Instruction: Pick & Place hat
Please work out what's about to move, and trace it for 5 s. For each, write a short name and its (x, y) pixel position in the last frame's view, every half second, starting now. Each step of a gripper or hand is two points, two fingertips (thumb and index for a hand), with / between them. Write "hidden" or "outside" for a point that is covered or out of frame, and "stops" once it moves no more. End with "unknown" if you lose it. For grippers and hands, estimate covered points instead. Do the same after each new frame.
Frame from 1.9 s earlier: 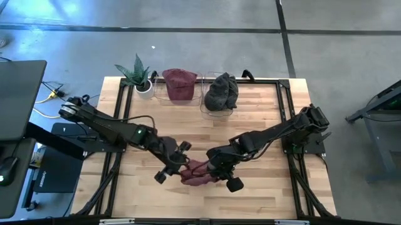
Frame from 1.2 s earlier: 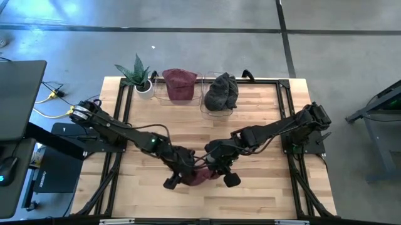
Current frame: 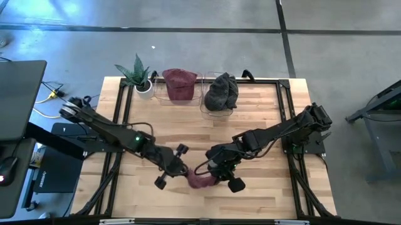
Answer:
maroon baseball cap: (200, 178) (195, 181) (192, 181) (193, 183) (194, 186) (197, 190) (200, 192) (200, 191) (200, 190) (196, 185) (196, 180)
robot's left gripper: (188, 174)/(188, 174) (180, 172)/(180, 172) (180, 163)/(180, 163) (178, 165)/(177, 167) (187, 168)/(181, 176) (182, 179)/(180, 181) (182, 180)/(182, 180) (184, 179)/(184, 179) (188, 173)/(188, 173) (181, 172)/(181, 172) (190, 166)/(182, 176)
robot's right gripper: (214, 184)/(214, 183) (207, 181)/(207, 180) (202, 173)/(202, 173) (204, 170)/(202, 168) (207, 176)/(203, 172) (214, 179)/(213, 178) (217, 182)/(217, 182) (216, 190)/(212, 185) (213, 199)/(209, 192) (211, 194)/(211, 193) (204, 181)/(204, 181)

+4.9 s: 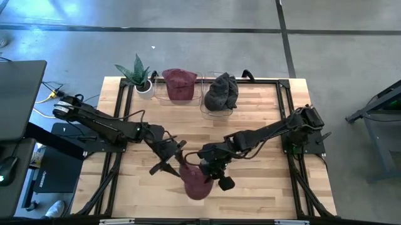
robot's left gripper: (186, 170)/(180, 177) (195, 164)/(187, 176) (188, 179)/(185, 181) (189, 179)/(189, 179) (188, 178)/(188, 178) (182, 180)/(182, 181) (195, 169)/(188, 179) (194, 174)/(191, 179) (190, 179)/(190, 179) (192, 177)/(192, 177) (193, 176)/(193, 176)
robot's right gripper: (205, 183)/(205, 183) (204, 181)/(203, 180) (207, 183)/(207, 183) (205, 188)/(202, 182) (205, 188)/(201, 182) (210, 190)/(210, 190) (205, 180)/(205, 179) (209, 180)/(208, 179) (218, 183)/(216, 178) (212, 166)/(210, 157) (202, 177)/(197, 166)

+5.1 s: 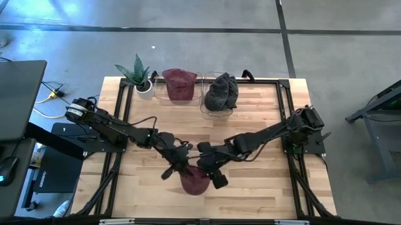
maroon baseball cap: (196, 179) (195, 178) (198, 179) (198, 184) (195, 185) (196, 187) (192, 185) stops
robot's left gripper: (193, 175)/(193, 175) (191, 176)/(191, 176) (196, 173)/(189, 179) (184, 183)/(183, 184) (185, 182)/(185, 183) (183, 182)/(183, 182) (187, 179)/(183, 182) (188, 178)/(177, 186) (196, 171)/(187, 181) (193, 174)/(188, 179) (189, 176)/(188, 177)
robot's right gripper: (201, 177)/(198, 168) (203, 179)/(203, 179) (202, 180)/(201, 180) (205, 185)/(205, 184) (208, 187)/(204, 180) (214, 193)/(211, 189) (207, 186)/(207, 186) (208, 184)/(207, 183) (205, 179)/(205, 179) (205, 178)/(205, 178) (216, 182)/(215, 181)

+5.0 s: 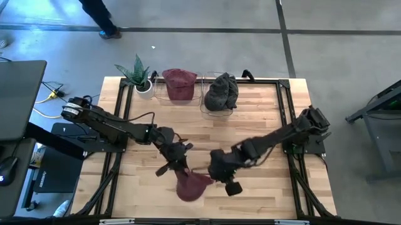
maroon baseball cap: (192, 184) (187, 148) (180, 97) (182, 83) stops
human hand on the left: outside outside outside (142, 222)/(137, 214) (148, 218)/(138, 207) outside outside outside outside (124, 224)/(119, 218) (125, 224)/(120, 218)
robot's left gripper: (189, 176)/(188, 177) (187, 142)/(187, 142) (183, 91)/(183, 92) (181, 73)/(181, 73) (184, 69)/(184, 69) (185, 68)/(185, 68) (187, 88)/(187, 88) (179, 83)/(179, 83) (179, 79)/(178, 83) (174, 79)/(173, 86) (166, 89)/(165, 94)
robot's right gripper: (216, 182)/(215, 181) (218, 200)/(217, 199) (217, 187)/(217, 185) (216, 184)/(216, 183) stops

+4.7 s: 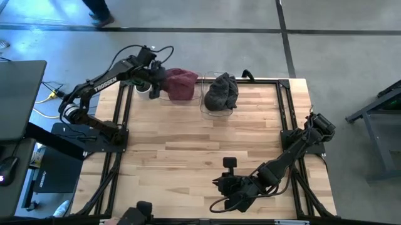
robot's left gripper: (168, 81)/(168, 88) (166, 93)/(166, 95) (169, 89)/(168, 91) (170, 91)/(169, 93) (173, 90)/(172, 92) (173, 92)/(172, 93) (172, 94)/(171, 96) (166, 91)/(165, 96) (165, 78)/(165, 82) (167, 64)/(168, 68) (165, 66)/(166, 70)
robot's right gripper: (213, 182)/(213, 181) (214, 183)/(214, 182) (210, 165)/(210, 164) (195, 86)/(195, 86) (191, 85)/(190, 77) (192, 99)/(189, 93) (191, 96)/(191, 96) (184, 88)/(184, 87) (185, 81)/(185, 80) (188, 71)/(190, 68) (201, 77)/(201, 76)

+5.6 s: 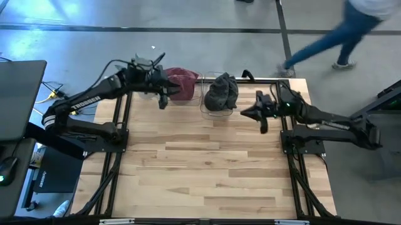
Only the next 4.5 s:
robot's left gripper: (179, 85)/(180, 89) (188, 100)/(188, 104) (187, 103)/(187, 107) (186, 103)/(187, 107) (184, 104)/(185, 108) (171, 112)/(171, 113) (160, 116)/(160, 116) stops
robot's right gripper: (238, 111)/(238, 111) (249, 122)/(249, 121) (249, 126)/(249, 126) (253, 134)/(253, 134) (251, 130)/(251, 129) (251, 133)/(251, 132) stops

